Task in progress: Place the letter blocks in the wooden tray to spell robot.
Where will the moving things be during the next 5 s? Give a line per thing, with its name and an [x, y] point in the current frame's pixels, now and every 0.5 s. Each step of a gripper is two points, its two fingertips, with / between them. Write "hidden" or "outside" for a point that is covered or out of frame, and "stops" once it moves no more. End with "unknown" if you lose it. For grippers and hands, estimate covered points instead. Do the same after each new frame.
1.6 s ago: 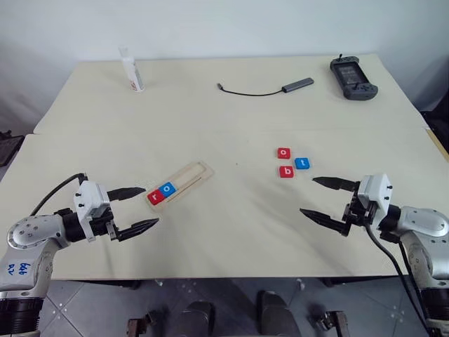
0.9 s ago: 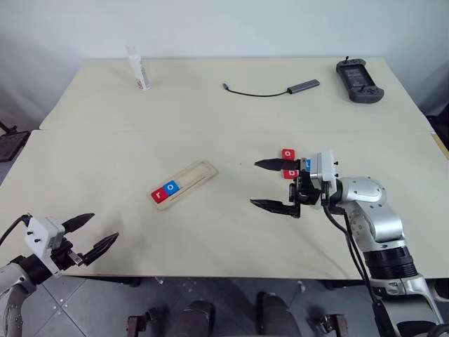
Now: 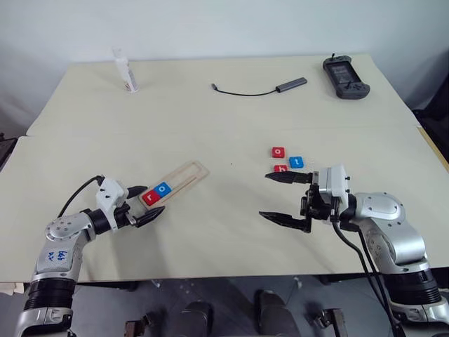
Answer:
wooden tray: [174, 186] [209, 194] [244, 201] [252, 207] [252, 208] [247, 208] [251, 209] [248, 208] stops
red letter r block: [151, 198] [184, 200] [217, 201] [225, 205] [224, 206] [219, 207] [223, 208] [220, 208] stops
blue letter o block: [163, 190] [197, 195] [231, 200] [240, 205] [239, 206] [233, 206] [237, 207] [235, 206] stops
red letter b block: [281, 171] [284, 171] [287, 172] [284, 171] [284, 171] [278, 170] [283, 171] [280, 170] [278, 170] [300, 178] [304, 189]
left gripper: [148, 187]/[165, 206] [184, 189]/[194, 212] [220, 190]/[224, 217] [219, 193]/[220, 222] [181, 190]/[186, 221] [161, 185]/[174, 213] [163, 181]/[180, 207] [166, 182]/[183, 208] [173, 183]/[189, 211] [194, 185]/[207, 216] [198, 189]/[209, 221]
right gripper: [265, 176]/[259, 213] [292, 187]/[282, 223] [319, 199]/[306, 232] [342, 211]/[323, 241] [363, 197]/[338, 220] [324, 150]/[302, 167] [305, 152]/[283, 168] [289, 159]/[270, 175] [281, 164]/[270, 171] [304, 175]/[293, 180] [314, 182]/[304, 199]

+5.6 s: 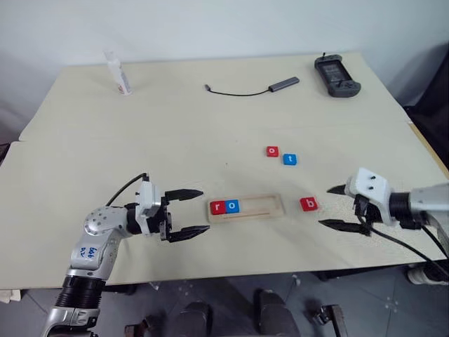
red letter b block: [309, 204] [290, 204] [267, 204] [250, 206] [251, 207] [250, 207] [248, 207] [251, 207] [246, 206] stops
left gripper: [203, 192]/[210, 227] [202, 196]/[209, 229] [198, 198]/[208, 231] [196, 200]/[206, 234] [195, 200]/[207, 234] [195, 200]/[207, 234] [195, 200]/[206, 233] [192, 198]/[204, 230] [189, 187]/[201, 216] [192, 184]/[204, 213] [194, 185]/[207, 215]
right gripper: [326, 191]/[318, 221] [298, 191]/[295, 217] [269, 194]/[268, 215] [246, 199]/[247, 214] [253, 194]/[255, 211] [259, 199]/[259, 210] [256, 204]/[256, 207] [287, 185]/[281, 199] [358, 201]/[332, 218] [336, 168]/[310, 185] [311, 148]/[287, 162]

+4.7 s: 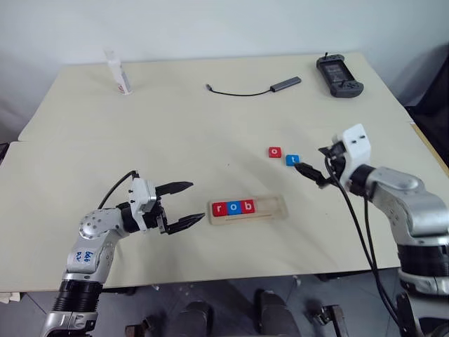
red letter o block: [275, 152] [273, 152] [272, 152] [266, 149] [304, 168] [306, 206] [303, 206] [300, 206] [291, 200] [265, 204] [261, 205]
left gripper: [194, 184]/[206, 213] [195, 185]/[208, 216] [194, 184]/[208, 214] [193, 186]/[208, 216] [210, 189]/[220, 221] [217, 191]/[221, 226] [213, 192]/[219, 227] [210, 192]/[218, 228] [207, 193]/[216, 228] [205, 195]/[214, 229] [203, 194]/[214, 229]
right gripper: [318, 150]/[294, 165] [307, 147]/[283, 161] [281, 143]/[262, 154] [271, 146]/[260, 152] [309, 165]/[297, 172] [311, 201]/[295, 207] [306, 200]/[296, 210] [301, 199]/[297, 213] [289, 192]/[291, 209] [263, 196]/[265, 213] [267, 199]/[267, 209]

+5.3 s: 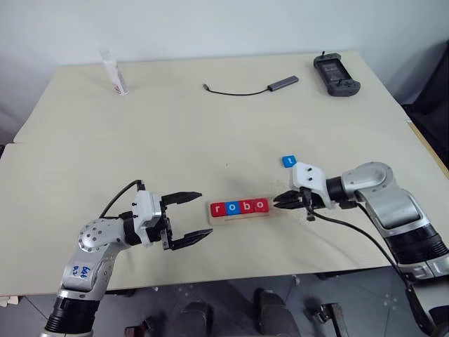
blue letter t block: [289, 161] [292, 162] [294, 163] [292, 161] [290, 160] [288, 158] [286, 156] [291, 174] [299, 200] stops
left gripper: [202, 194]/[213, 229] [201, 195]/[211, 229] [198, 192]/[209, 224] [196, 185]/[207, 216] [197, 184]/[209, 214] [199, 182]/[212, 213] [201, 184]/[214, 216] [204, 188]/[215, 221] [210, 191]/[219, 225] stops
right gripper: [273, 200]/[273, 206] [270, 194]/[269, 198] [315, 191]/[303, 202] [361, 190]/[334, 209] [331, 172]/[308, 188] [301, 155]/[282, 166] [292, 152]/[278, 160] [297, 171]/[285, 179] [309, 194]/[294, 204] [315, 186]/[302, 210] [300, 191]/[300, 212]

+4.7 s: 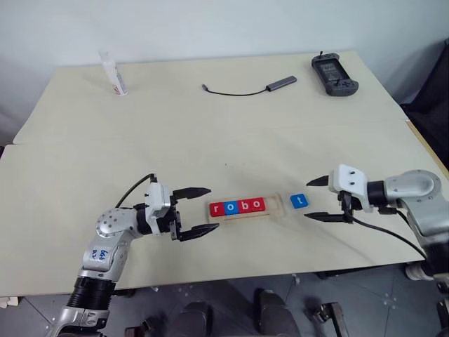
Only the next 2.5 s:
blue letter t block: [299, 201] [297, 203] [275, 206] stops
left gripper: [211, 190]/[220, 225] [208, 194]/[217, 228] [206, 194]/[217, 227] [203, 195]/[215, 228] stops
right gripper: [306, 185]/[304, 215] [297, 196]/[298, 211] [274, 199]/[277, 214] [269, 186]/[274, 216] [284, 189]/[285, 196] [273, 197]/[274, 199]

